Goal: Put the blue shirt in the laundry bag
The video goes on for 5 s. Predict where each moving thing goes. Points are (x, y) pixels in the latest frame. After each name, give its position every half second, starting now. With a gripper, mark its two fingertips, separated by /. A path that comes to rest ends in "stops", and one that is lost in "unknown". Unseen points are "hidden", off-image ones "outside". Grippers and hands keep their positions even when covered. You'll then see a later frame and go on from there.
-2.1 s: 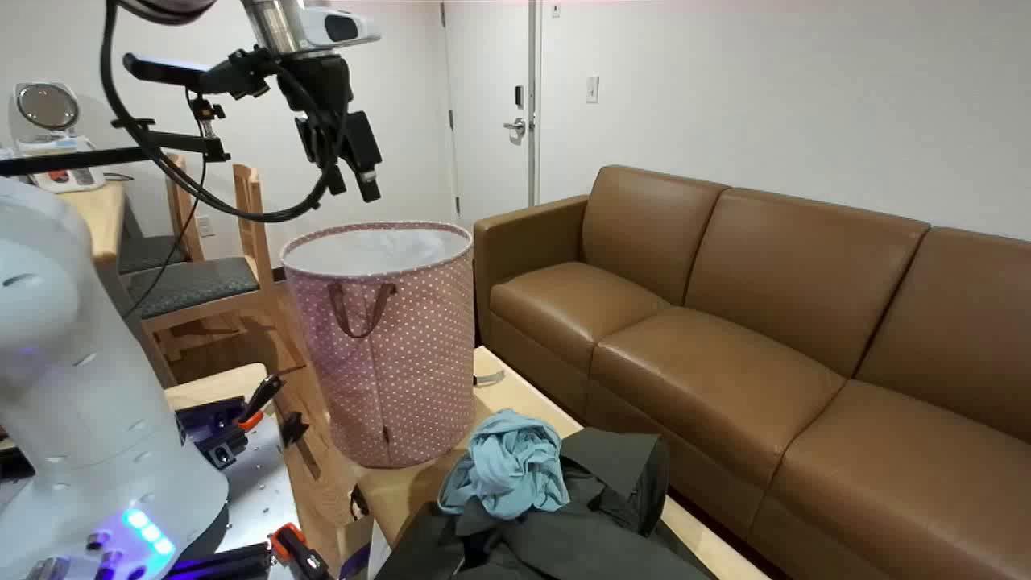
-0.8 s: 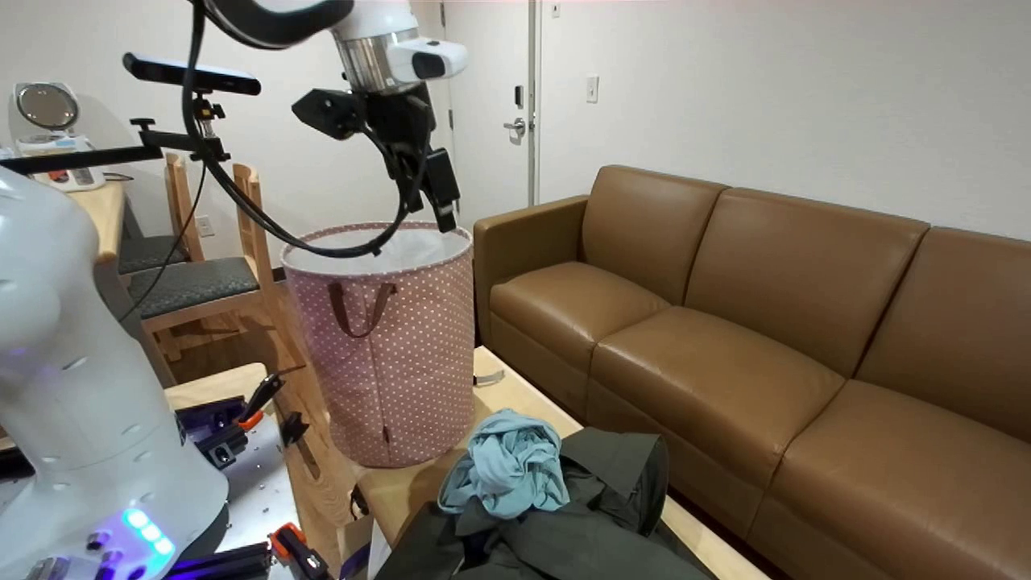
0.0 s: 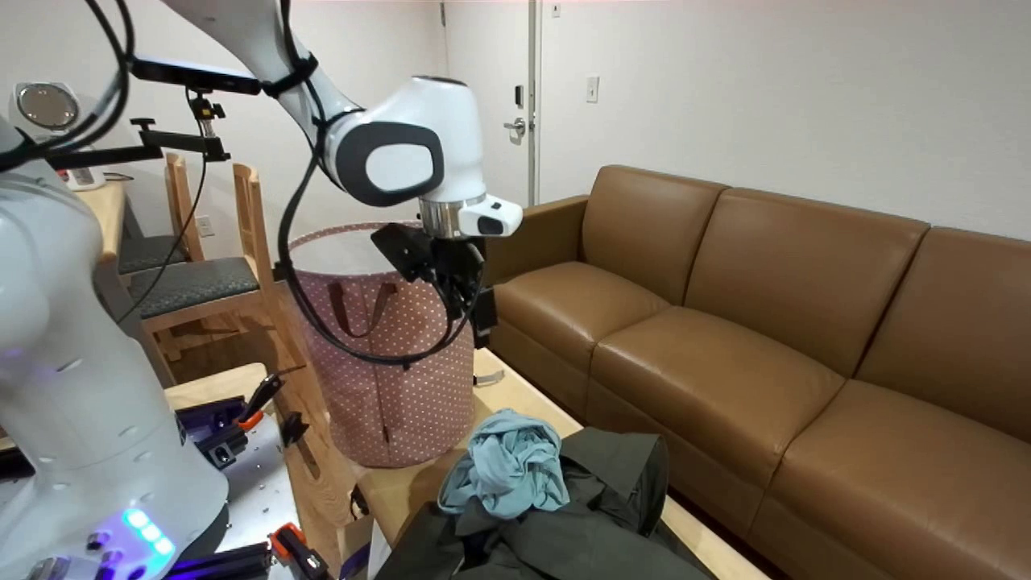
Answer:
light blue shirt: (507, 464) (507, 465) (507, 466) (508, 468) (510, 474) (508, 466) (498, 450) (507, 401) (519, 347) (531, 294) (474, 160)
gripper: (481, 344)/(457, 319) (476, 371)/(454, 344) (486, 408)/(471, 377) (499, 446)/(484, 413) (517, 463)/(505, 439) (514, 437)/(511, 431) (498, 401)/(496, 398) (502, 312)/(501, 311) (498, 303)/(496, 301) (518, 220)/(516, 219) (465, 54)/(463, 56)

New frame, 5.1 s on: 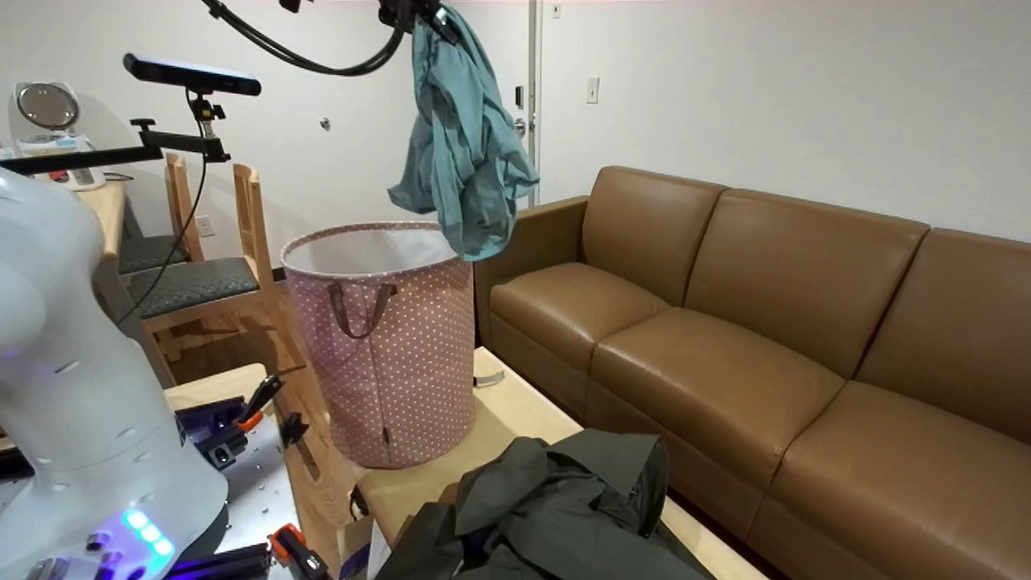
light blue shirt: (466, 142) (473, 142) (458, 173) (440, 207) (426, 242) (412, 275) (402, 293) (395, 317) (387, 334) (388, 338) hidden
gripper: (456, 41)/(454, 43) (450, 31)/(448, 33) (432, 57)/(430, 59) (433, 125)/(431, 126) (422, 178)/(420, 179) (399, 206)/(396, 207) (415, 224)/(412, 226) (407, 257)/(405, 258) (391, 269)/(389, 269) (402, 266)/(388, 268) (421, 243)/(397, 243)

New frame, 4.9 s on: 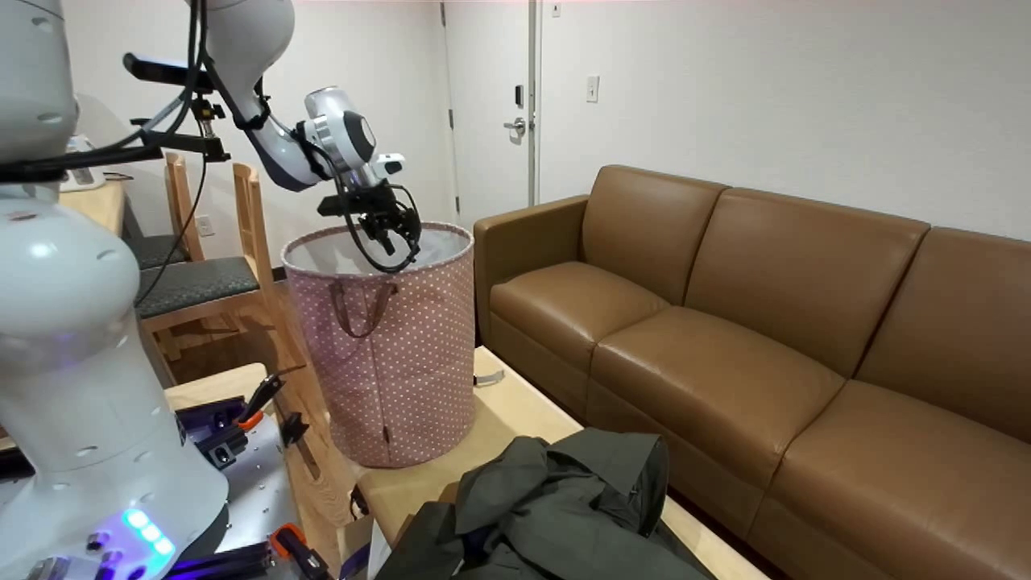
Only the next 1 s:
gripper: (416, 252)/(394, 253) (434, 217)/(410, 219) (480, 196)/(459, 201)

